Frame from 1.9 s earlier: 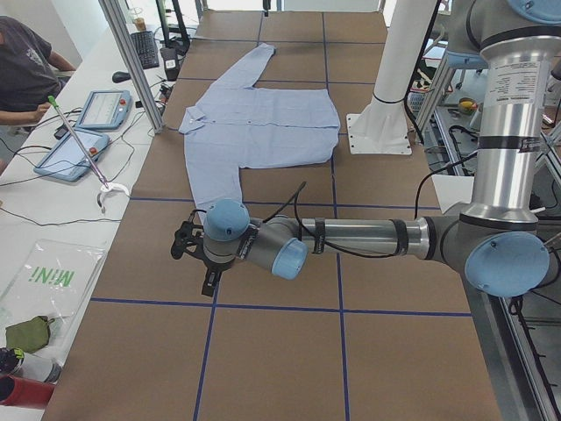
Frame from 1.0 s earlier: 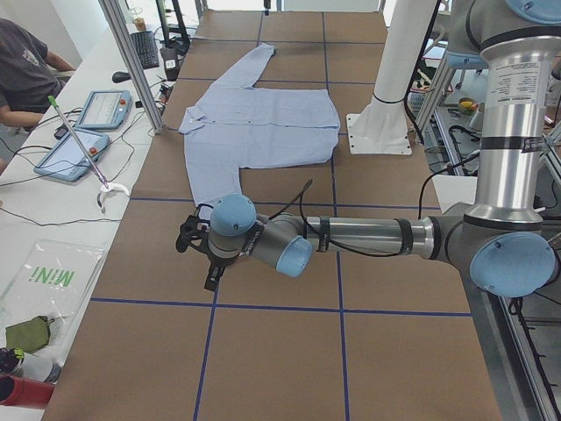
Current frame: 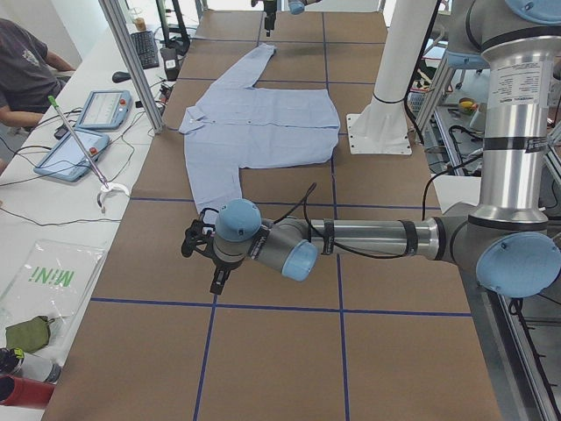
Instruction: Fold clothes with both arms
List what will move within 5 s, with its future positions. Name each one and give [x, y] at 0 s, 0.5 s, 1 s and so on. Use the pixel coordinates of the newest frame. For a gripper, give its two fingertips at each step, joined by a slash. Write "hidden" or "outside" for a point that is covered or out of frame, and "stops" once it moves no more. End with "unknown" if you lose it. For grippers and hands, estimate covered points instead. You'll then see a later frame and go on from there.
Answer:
robot's left gripper: [218, 285]/[229, 256] [218, 284]/[229, 255] [217, 284]/[229, 254] [217, 283]/[229, 253] [217, 281]/[228, 251] [216, 279]/[228, 249] [216, 278]/[228, 249] [216, 278]/[228, 248] stops
robot's right gripper: [269, 38]/[273, 32] [271, 44]/[275, 39] [273, 47]/[277, 42] [272, 48]/[276, 44] [271, 49]/[275, 45] [271, 50]/[274, 46] [269, 48]/[269, 48] [258, 49]/[258, 49] [266, 49]/[268, 47] [270, 49]/[277, 43] [270, 50]/[274, 46]

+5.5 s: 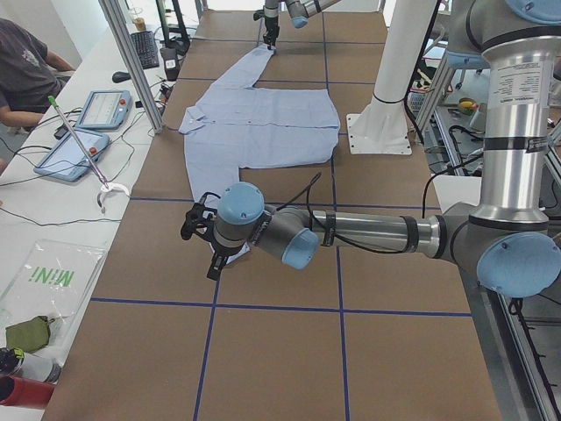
robot's left gripper: [215, 272]/[227, 243] [214, 272]/[227, 243] [214, 271]/[227, 242] [215, 271]/[228, 242] [218, 273]/[230, 244] [219, 275]/[231, 245] [222, 278]/[234, 248] [226, 276]/[238, 247] [227, 276]/[239, 247] [224, 276]/[236, 248] [218, 268]/[222, 242]
robot's right gripper: [270, 50]/[274, 47] [272, 48]/[272, 48] [271, 48]/[271, 48] [269, 45]/[269, 45] [255, 44]/[255, 44] [236, 55]/[236, 55] [223, 79]/[223, 79] [219, 106]/[219, 106] [222, 121]/[223, 121] [221, 124]/[230, 119] [221, 101]/[233, 97]

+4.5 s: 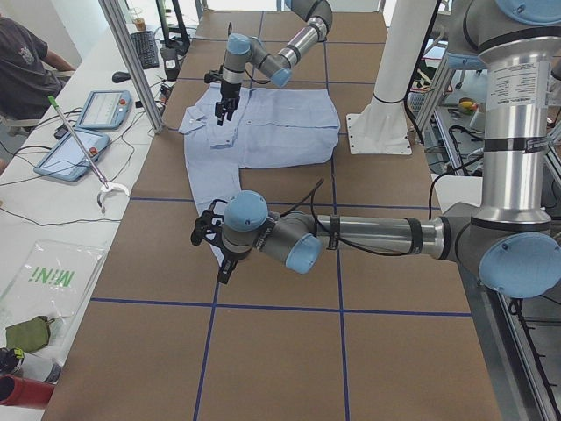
light blue shirt: [251, 139] [251, 139] [251, 139] [251, 139] [251, 139] [251, 139] [251, 138] [252, 136] [256, 130] [258, 128] [260, 126]
robot's left gripper: [224, 276]/[236, 248] [218, 269]/[222, 242] [235, 263]/[235, 239] [241, 263]/[242, 244] [242, 260]/[243, 249] [241, 255]/[242, 249] [236, 226]/[236, 226] [237, 158]/[237, 158] [248, 109]/[248, 109] [250, 83]/[250, 83] [247, 81]/[247, 81]
robot's right gripper: [220, 124]/[230, 119] [221, 103]/[233, 99] [223, 83]/[235, 79] [226, 80]/[237, 77] [227, 79]/[238, 76] [228, 77]/[239, 74] [229, 74]/[240, 71] [238, 59]/[248, 57] [245, 47]/[254, 45] stops

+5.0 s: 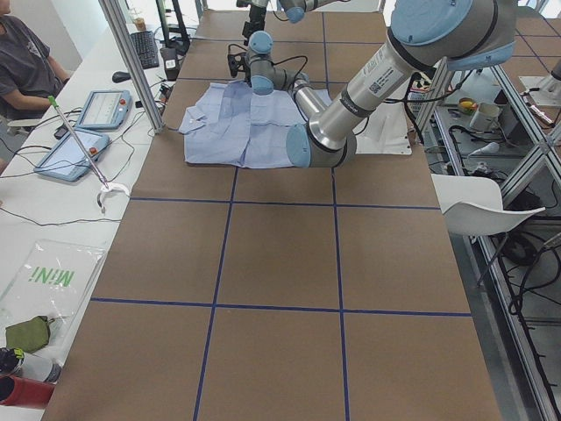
robot's left gripper: [247, 81]/[247, 81] [249, 79]/[248, 74] [255, 91]/[252, 73] [265, 126]/[265, 107] [270, 135]/[270, 115] [273, 135]/[272, 116] [273, 135]/[273, 116] [280, 141]/[278, 122] [308, 154]/[304, 136] [330, 155]/[325, 138] [332, 153]/[327, 138]
robot's right gripper: [246, 46]/[255, 44] [250, 47]/[259, 44] [258, 53]/[266, 49] [291, 73]/[301, 69] [321, 89]/[331, 85] [322, 93]/[331, 89] [322, 93]/[329, 90] [325, 91]/[325, 91] [322, 84]/[322, 84] stops

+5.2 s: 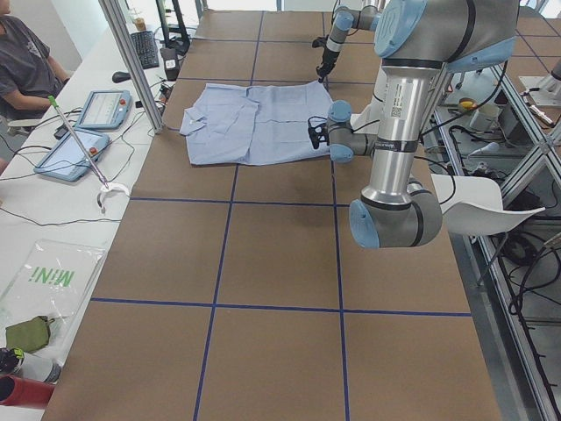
light blue shirt: [259, 124] [256, 123] [252, 121] [244, 122] [235, 123] [229, 124] stops
robot's left gripper: [331, 152]/[328, 143] [331, 139]/[331, 139] [310, 125]/[310, 124] [270, 119]/[270, 119] [238, 125]/[238, 125] [210, 133]/[210, 133] [195, 141]/[195, 141] [185, 153]/[184, 143] [180, 159]/[177, 139] [183, 156]/[181, 136] [183, 155]/[181, 135]
robot's right gripper: [320, 82]/[320, 82] [322, 79]/[322, 79] [309, 64]/[310, 64] [281, 57]/[281, 57] [250, 61]/[250, 61] [230, 67]/[230, 67] [219, 74]/[219, 74] [212, 77]/[215, 76] [213, 77]/[221, 74] [247, 83]/[255, 80] [255, 85]/[263, 82]

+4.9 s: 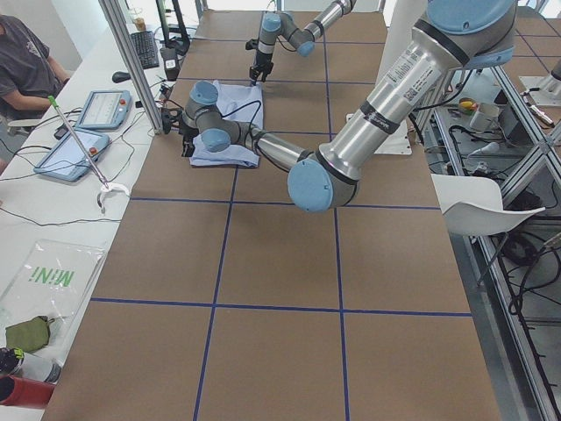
light blue shirt: [225, 125] [225, 125] [232, 122] [260, 110] [303, 101] [309, 101] [314, 101] stops
robot's left gripper: [183, 155]/[181, 135] [183, 156]/[181, 136] [185, 157]/[183, 137] [204, 153]/[202, 132] [245, 141]/[240, 121] [282, 141]/[274, 124] [295, 144]/[289, 131] [294, 143]/[289, 132] [293, 142]/[289, 134] [291, 142]/[288, 134] [286, 138]/[286, 138]
robot's right gripper: [254, 85]/[263, 82] [255, 87]/[260, 85] [260, 83]/[260, 83] [304, 70]/[304, 70] [358, 68]/[358, 68] [339, 71]/[349, 64] [282, 65]/[294, 57] [269, 61]/[280, 53] stops

